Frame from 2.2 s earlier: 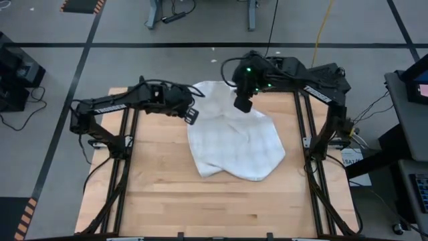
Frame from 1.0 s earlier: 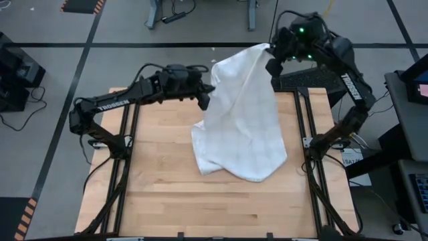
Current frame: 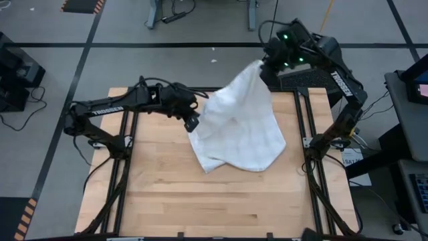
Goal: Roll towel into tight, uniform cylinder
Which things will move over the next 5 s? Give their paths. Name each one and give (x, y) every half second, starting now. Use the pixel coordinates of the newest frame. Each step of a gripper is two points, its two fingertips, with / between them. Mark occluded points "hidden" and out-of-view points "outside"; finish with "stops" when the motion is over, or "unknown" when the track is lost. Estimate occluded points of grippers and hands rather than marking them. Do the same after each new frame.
white towel: (239, 124) (236, 124) (235, 124) (238, 126) (240, 127) (239, 129) (235, 135) stops
robot's left gripper: (199, 115)/(199, 115) (196, 117)/(197, 117) (185, 100)/(188, 103) (201, 129)/(206, 135) (213, 159)/(215, 163) (211, 173)/(211, 174) (193, 179)/(193, 180) (197, 136)/(198, 137) (194, 108)/(195, 109) (198, 111)/(201, 113) (191, 107)/(198, 109)
robot's right gripper: (260, 66)/(260, 66) (249, 81)/(249, 80) (247, 78)/(247, 78) (244, 68)/(244, 68) (245, 69)/(245, 69) (247, 71)/(247, 71) (247, 73)/(247, 73) (244, 80)/(244, 79) (245, 81)/(245, 81) (243, 84)/(243, 83) (243, 84)/(243, 84)

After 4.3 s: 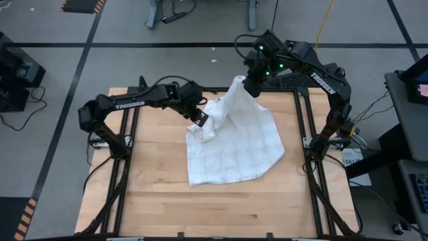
white towel: (233, 137) (233, 137) (233, 137) (233, 137) (232, 135) (231, 133) (229, 133) (228, 133) stops
robot's left gripper: (201, 117)/(201, 118) (190, 107)/(197, 111) (196, 109)/(203, 111) (199, 111)/(209, 113) (209, 116)/(211, 117) (212, 111)/(212, 112) (204, 108)/(205, 108) (207, 104)/(208, 105) (208, 105)/(208, 105) (190, 82)/(190, 82) (186, 103)/(186, 103)
robot's right gripper: (244, 83)/(244, 83) (243, 84)/(243, 83) (243, 84)/(244, 84) (243, 84)/(244, 84) (244, 84)/(244, 84) (243, 83)/(243, 83) (241, 80)/(241, 80) (240, 85)/(240, 85) (247, 85)/(247, 85) (240, 63)/(240, 63) (240, 75)/(241, 75)

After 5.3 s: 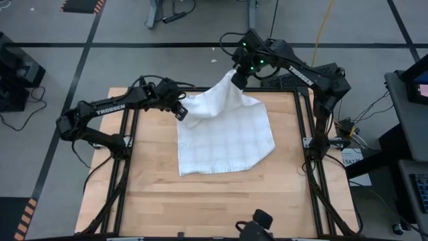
robot's left gripper: (182, 105)/(182, 105) (179, 88)/(185, 92) (188, 79)/(196, 83) (211, 74)/(216, 81) (219, 81)/(221, 88) (221, 75)/(224, 83) (223, 82)/(223, 84) (223, 82)/(223, 82) (220, 76)/(220, 76) (219, 77)/(220, 77) (219, 80)/(219, 80)
robot's right gripper: (235, 77)/(235, 76) (232, 80)/(232, 80) (230, 81)/(230, 81) (227, 84)/(227, 84) (226, 84)/(226, 84) (226, 84)/(226, 84) (226, 84)/(226, 84) (239, 83)/(242, 80) (250, 106)/(256, 102) (260, 140)/(267, 137) (264, 143)/(271, 139)

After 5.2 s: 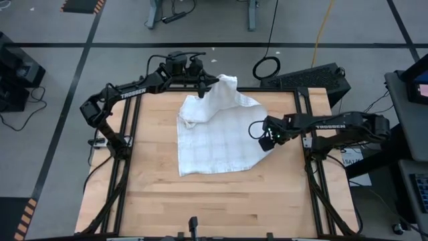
white towel: (223, 130) (222, 131) (217, 133) (216, 133) (216, 133) (215, 133) (213, 134) (215, 135) (218, 138) stops
robot's right gripper: (267, 146)/(275, 142) (262, 151)/(269, 148) (257, 161)/(261, 161) (261, 161)/(266, 158) (263, 167)/(268, 165) (254, 169)/(254, 169) (248, 171)/(248, 171) (254, 168)/(255, 168) (262, 172)/(268, 169) (240, 133)/(244, 132) (247, 86)/(253, 85)

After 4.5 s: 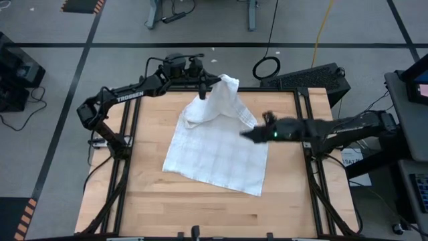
robot's left gripper: (221, 79)/(221, 79) (224, 82)/(224, 82) (224, 82)/(224, 83) (224, 82)/(224, 82) (212, 81)/(215, 84) (180, 93)/(185, 96) (186, 99)/(195, 102) (190, 105)/(197, 107) (194, 106)/(195, 106) (203, 98)/(203, 98) (210, 125)/(210, 125)
robot's right gripper: (240, 133)/(244, 132) (247, 86)/(253, 85) (234, 87)/(239, 86) (238, 86)/(239, 86) (247, 93)/(247, 93) (250, 105)/(250, 105) (250, 105)/(250, 105) (250, 105)/(250, 105) (250, 105)/(250, 105) (253, 97)/(253, 97) (254, 89)/(254, 89)

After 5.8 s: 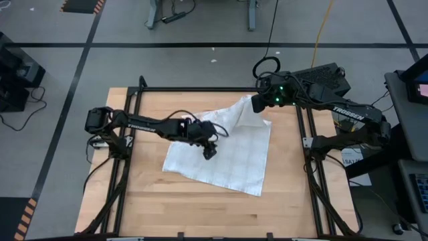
robot's left gripper: (212, 135)/(217, 145) (221, 133)/(225, 146) (216, 129)/(219, 139) (216, 121)/(216, 121) (214, 86)/(214, 86) (222, 87)/(222, 87) (221, 94)/(221, 94) (216, 75)/(216, 75) (217, 85)/(217, 85) stops
robot's right gripper: (252, 99)/(252, 99) (251, 97)/(251, 97) (250, 95)/(250, 95) (250, 95)/(250, 95) (249, 91)/(249, 91) (239, 86)/(239, 86) (231, 91)/(232, 91) (227, 68)/(227, 68) (224, 76)/(224, 76) stops

